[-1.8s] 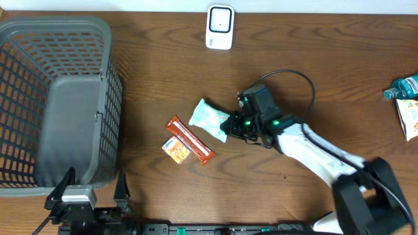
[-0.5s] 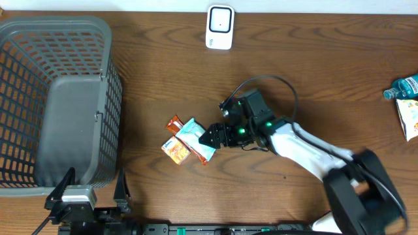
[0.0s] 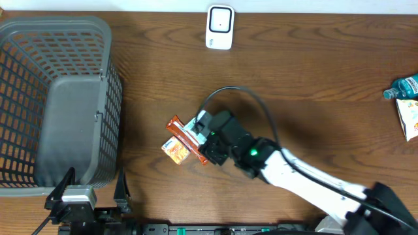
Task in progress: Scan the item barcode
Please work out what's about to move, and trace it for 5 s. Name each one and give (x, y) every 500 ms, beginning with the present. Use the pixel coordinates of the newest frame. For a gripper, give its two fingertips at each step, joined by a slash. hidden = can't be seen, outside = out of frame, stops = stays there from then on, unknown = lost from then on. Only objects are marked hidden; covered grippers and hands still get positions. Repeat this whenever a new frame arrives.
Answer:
mint green wipes packet: (200, 132) (204, 131) (205, 132) (206, 132) (206, 131) (206, 130) (205, 129) (203, 128) (201, 126) (203, 125) (210, 109)
robot's right gripper: (201, 144)/(215, 127) (205, 147)/(217, 127) (196, 148)/(207, 131) (196, 153)/(206, 140) (203, 147)/(214, 135) (203, 148)/(216, 133) (215, 140)/(215, 139) (206, 133)/(206, 133) (201, 130)/(201, 130) (201, 130)/(201, 130) (215, 104)/(215, 104)

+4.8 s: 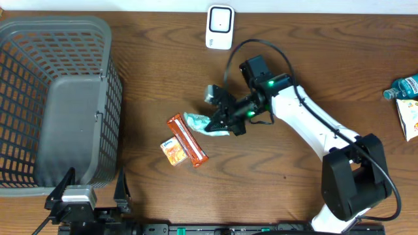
mint green wipes packet: (206, 125) (217, 84) (227, 47) (232, 26) hidden (389, 74) (384, 78) stops
robot's right gripper: (206, 128)/(206, 128) (234, 74)/(234, 74) (230, 30)/(231, 30) (233, 25)/(233, 25) (278, 31)/(278, 30) (382, 62)/(382, 62) (368, 63)/(399, 72) (293, 23)/(317, 33) (198, 99)/(224, 97) (187, 146)/(214, 157) (197, 157)/(197, 157)

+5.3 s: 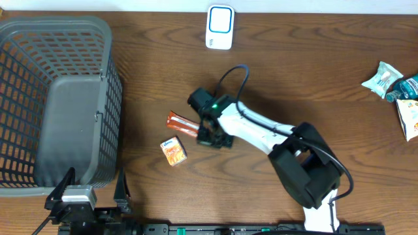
red snack bar: (193, 129) (203, 123) (203, 123) (203, 123) (203, 123) (204, 125) (207, 121) (223, 100) (234, 94) stops
robot's right gripper: (212, 144)/(212, 144) (217, 120)/(241, 126) (211, 122)/(235, 104) (216, 115)/(223, 102) (206, 127)/(212, 113) (208, 128)/(210, 124) (212, 123)/(212, 123) (224, 84)/(224, 84) (215, 96)/(215, 96) (233, 90)/(257, 76) (231, 91)/(245, 84)

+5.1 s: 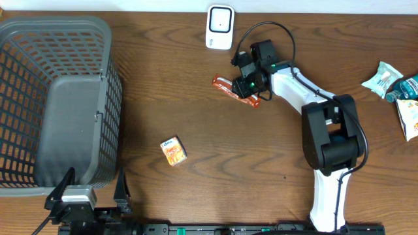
red snack bar: (236, 91) (244, 94) (246, 89) (234, 94) (228, 98) (226, 99) (225, 100) (223, 101) (228, 100) (231, 100) (229, 105)
robot's right gripper: (233, 90)/(241, 86) (238, 97)/(238, 97) (250, 76)/(250, 76) (233, 97)/(233, 97) (220, 103)/(230, 97) (219, 97)/(242, 83) (220, 111)/(240, 97) (222, 110)/(228, 105) (227, 111)/(227, 111) (230, 103)/(230, 103) (232, 117)/(232, 117)

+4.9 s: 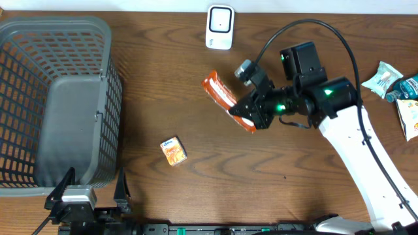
red snack bar: (229, 102) (231, 116) (227, 117) (222, 89) (223, 61) (225, 33) (227, 16) (230, 15) (240, 18) hidden (356, 63)
robot's right gripper: (231, 111)/(231, 111) (234, 126)/(234, 126) (229, 133)/(229, 133) (230, 93)/(230, 93) (228, 72)/(228, 72) (231, 42)/(231, 42) (233, 3)/(233, 3) (237, 9)/(237, 9) (247, 21)/(247, 21) (320, 23)/(320, 23) (367, 71)/(367, 71)

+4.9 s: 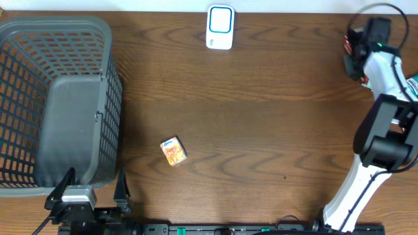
mint green wipes packet: (383, 80) (387, 83) (392, 87) hidden (393, 87) stops
red snack bar: (356, 61) (357, 70) (358, 80) stops
robot's right gripper: (363, 63)/(363, 63) (376, 85)/(399, 90) (374, 28)/(407, 41) (281, 22)/(305, 28) (194, 89)/(221, 89) (176, 123)/(205, 137) (164, 141)/(183, 155) (163, 147)/(180, 160) (162, 159)/(180, 166) (172, 154)/(187, 160) (181, 152)/(181, 152)

